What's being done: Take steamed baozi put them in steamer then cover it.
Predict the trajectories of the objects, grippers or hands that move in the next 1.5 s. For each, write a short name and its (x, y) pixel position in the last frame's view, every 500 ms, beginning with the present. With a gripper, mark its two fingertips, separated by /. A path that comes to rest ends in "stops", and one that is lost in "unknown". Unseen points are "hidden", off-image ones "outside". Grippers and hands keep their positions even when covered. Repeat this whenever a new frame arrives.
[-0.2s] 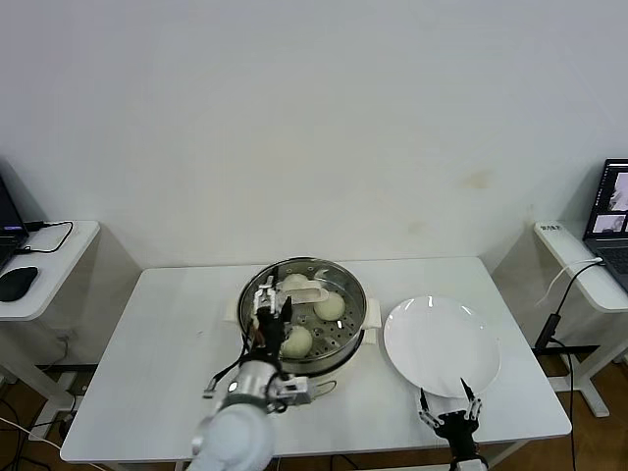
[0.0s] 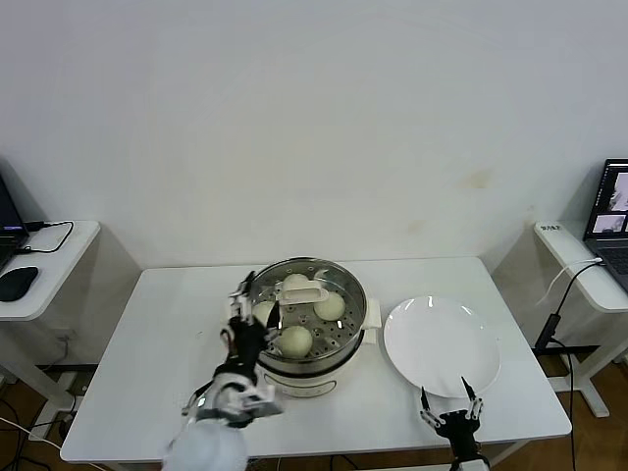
robot's left gripper: (254, 272)/(278, 302) (190, 315)/(237, 326) (164, 373)/(209, 370) (172, 402)/(216, 398)
robot's right gripper: (461, 378)/(423, 387) (453, 379)/(415, 389) (442, 386)/(404, 398) (436, 388)/(399, 400)

